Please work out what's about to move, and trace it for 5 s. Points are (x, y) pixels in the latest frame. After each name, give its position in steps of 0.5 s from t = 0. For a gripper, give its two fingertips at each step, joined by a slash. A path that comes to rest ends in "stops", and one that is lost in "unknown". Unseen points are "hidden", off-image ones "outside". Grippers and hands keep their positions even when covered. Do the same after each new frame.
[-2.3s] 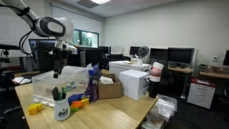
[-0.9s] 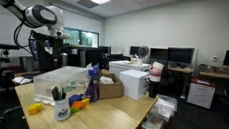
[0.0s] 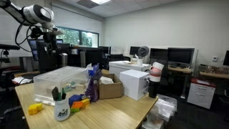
gripper: (54, 57)/(51, 59) (58, 58)/(53, 61) (63, 60)/(57, 64) (65, 61)/(58, 64) (67, 62)/(59, 65) (71, 64)/(63, 66) (73, 67)/(64, 69) (73, 72)/(63, 74) (71, 74)/(62, 76) (70, 75)/(60, 76) (69, 75)/(58, 76)

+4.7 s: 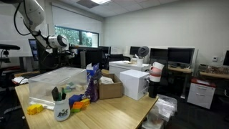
gripper: (70, 75)/(59, 76) (68, 75)/(57, 76) (67, 74)/(55, 76) (68, 75)/(57, 76) (69, 76)/(58, 77) (68, 77)/(57, 78) (68, 79)/(57, 80) (69, 79)/(58, 79) (70, 79)/(59, 79) (71, 79)/(60, 80) (71, 80)/(61, 81)

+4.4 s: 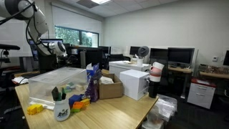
yellow toy brick stack: (35, 109) (35, 109) (35, 109) (35, 109) (34, 109) (33, 110) (32, 110) (31, 111) (31, 111) (31, 111) (28, 113)
gripper: (71, 79)/(60, 79) (71, 80)/(61, 81) (72, 81)/(62, 81) (72, 81)/(63, 82) (72, 81)/(63, 81) (71, 81)/(63, 80) (71, 82)/(63, 81) (71, 83)/(64, 81) (71, 82)/(64, 80) (71, 82)/(67, 81) (70, 82)/(68, 82)

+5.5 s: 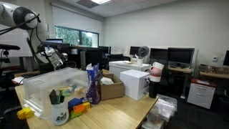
clear plastic bin: (54, 92) (48, 90) (41, 84) (40, 79) (42, 78) (43, 75) (44, 73) (45, 72) (47, 72) (49, 72) (49, 72)
gripper: (70, 82)/(69, 82) (71, 80)/(70, 80) (72, 76)/(72, 76) (73, 72)/(73, 72) (73, 68)/(73, 68) (74, 64)/(74, 64) (73, 62)/(73, 62) (72, 60)/(72, 60) (72, 59)/(71, 59) (71, 59)/(70, 59) (70, 60)/(69, 60)

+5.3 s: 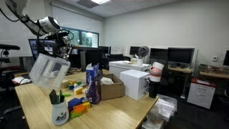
gripper: (68, 60)/(68, 61) (66, 60)/(66, 60) (64, 59)/(64, 59) (63, 58)/(62, 58) (62, 57)/(62, 57) (62, 56)/(61, 56) (64, 52)/(58, 54) (65, 49)/(54, 51) (63, 50)/(51, 51) (60, 54)/(48, 52) (60, 57)/(48, 54)

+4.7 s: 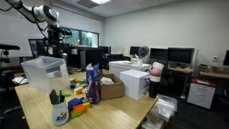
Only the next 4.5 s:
gripper: (60, 55)/(48, 53) (60, 57)/(48, 55) (58, 60)/(46, 55) (57, 61)/(46, 56) (55, 63)/(44, 57) (54, 63)/(44, 59) (51, 63)/(46, 60) (48, 62)/(47, 61) stops

